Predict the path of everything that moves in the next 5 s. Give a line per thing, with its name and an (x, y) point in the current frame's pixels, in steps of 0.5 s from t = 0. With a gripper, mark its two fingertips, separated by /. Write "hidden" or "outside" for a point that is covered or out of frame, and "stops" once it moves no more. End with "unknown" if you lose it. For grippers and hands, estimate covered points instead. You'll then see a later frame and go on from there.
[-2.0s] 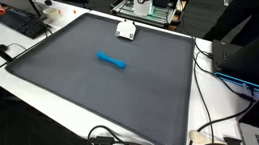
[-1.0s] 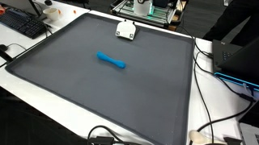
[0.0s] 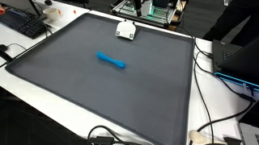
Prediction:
gripper: (136, 10)/(139, 17) (133, 15)/(133, 23) (132, 18)/(131, 26) (131, 21)/(129, 29) (130, 23)/(128, 31) (130, 26)/(128, 32) (130, 27)/(127, 32) (128, 30)/(127, 32) (126, 31)/(126, 32) (125, 30)/(125, 30) (128, 24)/(128, 24)

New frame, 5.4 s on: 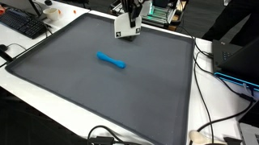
white dough scraper: (127, 26) (126, 39) (124, 48) (123, 50) (121, 52) (118, 57) (117, 60) (116, 62) (115, 63) stops
gripper: (132, 26)/(132, 27) (130, 38)/(130, 38) (127, 46)/(128, 47) (127, 47)/(128, 47) (125, 49)/(125, 49) (121, 54)/(122, 54) (120, 56)/(121, 57) (120, 58)/(121, 58) (119, 59)/(120, 59) stops

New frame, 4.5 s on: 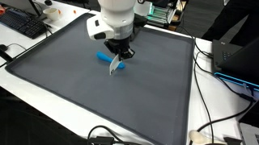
white dough scraper: (115, 64) (115, 64) (115, 63) (115, 63) (115, 61) (114, 59) (113, 57) (110, 54) (109, 54) (110, 56) (110, 57)
gripper: (119, 59)/(119, 59) (119, 60)/(119, 60) (118, 60)/(119, 60) (118, 59)/(119, 59) (119, 57)/(120, 58) (119, 56)/(120, 56) (118, 53)/(118, 53) (114, 50)/(115, 51) (112, 50)/(113, 50) (113, 52)/(114, 52) (114, 53)/(114, 53)

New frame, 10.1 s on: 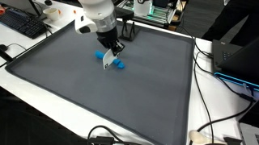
white dough scraper: (110, 58) (108, 59) (105, 57) (103, 54) (102, 53) (102, 55) (104, 55) (105, 55) (106, 55) (108, 53) (109, 52)
gripper: (114, 55)/(114, 55) (112, 56)/(112, 57) (110, 55)/(111, 55) (107, 51)/(108, 51) (104, 50)/(105, 50) (105, 52)/(106, 52) (108, 52)/(109, 52) (108, 52)/(109, 52) (110, 51)/(110, 51) (112, 49)/(112, 50) (112, 49)/(112, 49)

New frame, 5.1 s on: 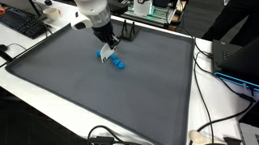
white dough scraper: (108, 52) (104, 49) (100, 48) (100, 50) (101, 52) (101, 53) (102, 54) (103, 53) (105, 51) (105, 48) (105, 41)
gripper: (111, 48)/(112, 48) (106, 44)/(106, 45) (103, 44)/(104, 44) (103, 46)/(104, 46) (104, 47)/(104, 48) (104, 49)/(105, 49) (105, 49)/(105, 49) (105, 48)/(106, 49) (108, 47)/(108, 47) (108, 44)/(109, 44) (107, 37)/(108, 38)

